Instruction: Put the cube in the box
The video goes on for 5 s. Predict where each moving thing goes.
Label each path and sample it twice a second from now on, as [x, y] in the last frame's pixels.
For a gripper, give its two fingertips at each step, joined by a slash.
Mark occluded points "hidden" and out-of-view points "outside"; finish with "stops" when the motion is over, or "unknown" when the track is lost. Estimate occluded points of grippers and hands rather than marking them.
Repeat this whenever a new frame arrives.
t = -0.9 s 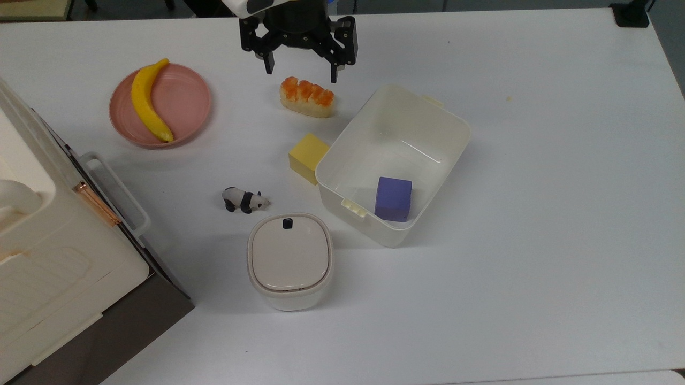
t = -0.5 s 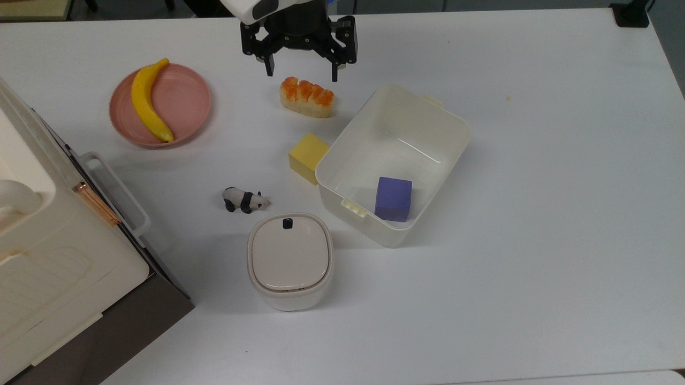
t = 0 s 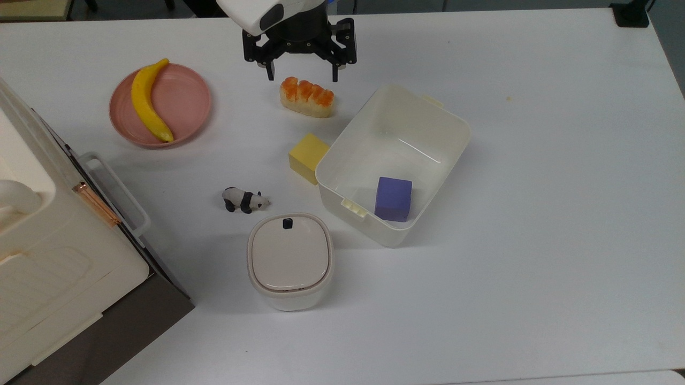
yellow cube: [310, 158] [310, 158] [310, 158] [310, 158] [310, 158] [288, 134] [298, 97] [375, 149] [390, 170] [394, 180] [394, 180]
gripper: [274, 76]/[332, 77] [266, 109]/[315, 89] [269, 132]/[306, 103] [285, 146]/[318, 117] [292, 165]/[321, 138] [270, 137]/[288, 117] [272, 99]/[293, 76] [355, 151]/[375, 130] [362, 161]/[399, 128] [312, 107]/[367, 99] unknown

